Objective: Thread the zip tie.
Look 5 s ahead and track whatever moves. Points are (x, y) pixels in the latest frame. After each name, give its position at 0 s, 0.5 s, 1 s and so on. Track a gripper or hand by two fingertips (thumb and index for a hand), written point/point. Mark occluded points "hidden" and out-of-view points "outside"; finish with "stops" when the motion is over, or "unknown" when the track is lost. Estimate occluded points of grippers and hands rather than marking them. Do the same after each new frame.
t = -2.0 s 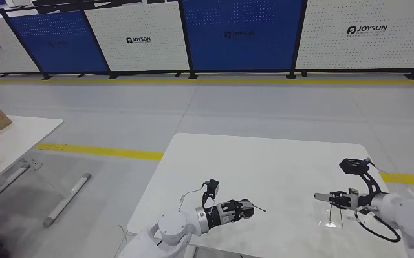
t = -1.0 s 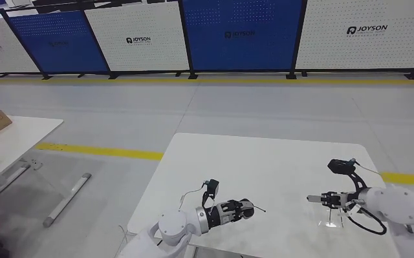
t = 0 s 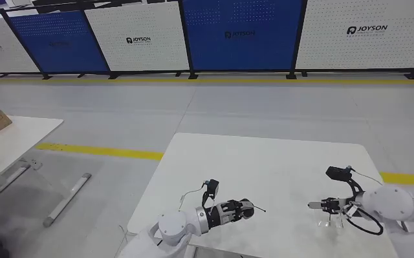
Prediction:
robot's right gripper: (308, 205)/(342, 211) (308, 204)/(342, 210) (315, 208)/(346, 213) (320, 208)/(339, 212) (323, 206)/(342, 211) (321, 206)/(334, 209) (320, 208)/(334, 211) (322, 208)/(332, 211) (326, 208)/(327, 208) (335, 206)/(335, 206) (332, 204)/(333, 204)

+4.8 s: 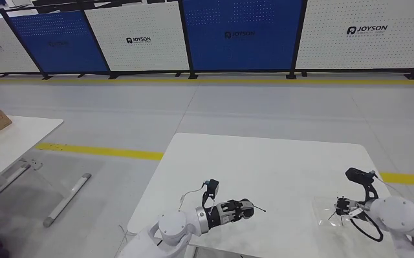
black zip tie: (253, 207) (253, 207) (253, 207) (253, 207) (257, 206) (261, 203) (262, 203) stops
black zip tie: (337, 210) (334, 202) (334, 200) (329, 194) (328, 194) (328, 194) (320, 198) (313, 201) (305, 204) (297, 206) (298, 207)
robot's left gripper: (254, 203)/(254, 203) (254, 203)/(254, 203) (254, 203)/(254, 203) (254, 203)/(254, 203) (258, 203)/(258, 203) (263, 199)/(263, 199) (263, 199)/(263, 199) (263, 199)/(263, 199) (267, 201)/(267, 201) stops
robot's right gripper: (335, 206)/(335, 206) (332, 195)/(332, 195) (332, 195)/(333, 195) (328, 189)/(328, 189) (328, 189)/(328, 189) (328, 189)/(328, 189) (313, 194)/(313, 194) (307, 197)/(307, 198) (305, 198)/(305, 198) (293, 198)/(294, 198) (296, 200)/(296, 200)

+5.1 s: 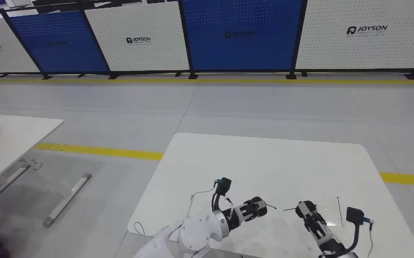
black zip tie: (298, 208) (299, 211) (296, 209) (292, 207) (291, 207) (291, 207) (289, 206) (290, 206) (291, 205) stops
robot's right gripper: (299, 202)/(299, 202) (299, 205)/(300, 205) (294, 201)/(294, 201) (293, 200)/(293, 200) (292, 201)/(292, 201) (292, 201)/(292, 201) (290, 201)/(290, 201) (292, 199)/(292, 200) (291, 200)/(291, 200) (297, 200)/(297, 200) (297, 199)/(297, 199)

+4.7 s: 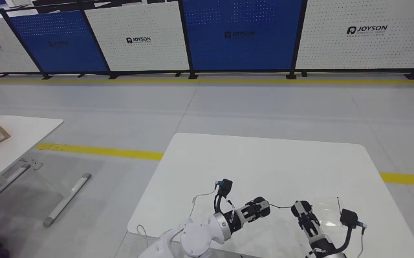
human hand: outside outside outside outside outside outside (390, 38)/(390, 41) (377, 14)/(370, 18) (390, 13)/(388, 16) (402, 11)/(406, 13) (403, 8)/(408, 10)

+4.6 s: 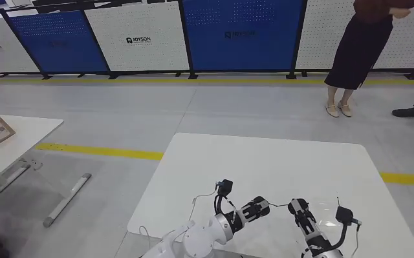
human hand: (405, 10)/(409, 13) (403, 7)/(408, 9) (400, 4)/(406, 5) outside (367, 5)/(370, 10) (370, 2)/(373, 8) (368, 1)/(371, 8) (372, 7)/(373, 14) (379, 18)/(377, 26) (387, 28)/(380, 37) (381, 17)/(374, 24)
robot's right gripper: (292, 199)/(292, 199) (291, 199)/(291, 199) (289, 199)/(289, 199) (289, 200)/(289, 200) stops

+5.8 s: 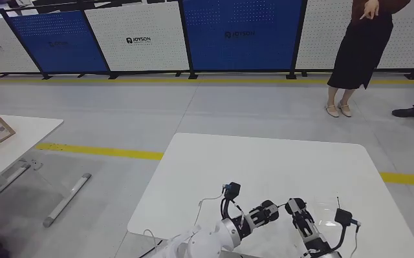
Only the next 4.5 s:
black zip tie: (273, 208) (271, 206) (269, 204) (267, 202) (265, 199) (262, 196) (259, 193) (260, 194) (263, 197) (265, 200)
black zip tie: (288, 203) (288, 204) (288, 204) (287, 201) (285, 196) (282, 192) (278, 188) (279, 189) (283, 193) (286, 196)
human hand: (376, 15)/(360, 19) (375, 11)/(358, 15) (373, 8)/(357, 12) (373, 6)/(357, 10) (373, 5)/(360, 8) (372, 5)/(360, 7) (369, 6)/(359, 5) (363, 6)/(356, 8) (355, 6)/(353, 14) (364, 6)/(361, 12)
robot's left gripper: (278, 205)/(278, 205) (271, 204)/(279, 199) (273, 201)/(274, 200) (274, 202)/(274, 202) (271, 199)/(272, 199) (267, 192)/(267, 192) (261, 188)/(261, 187) (261, 188)/(261, 187) (267, 194)/(267, 194) (269, 195)/(269, 195)
robot's right gripper: (289, 198)/(289, 198) (291, 199)/(291, 199) (289, 199)/(289, 199) (288, 200)/(288, 200) (285, 200)/(293, 203) (288, 203)/(300, 207) (280, 204)/(301, 207) (279, 205)/(303, 206) (271, 212)/(298, 206) (270, 212)/(296, 206)

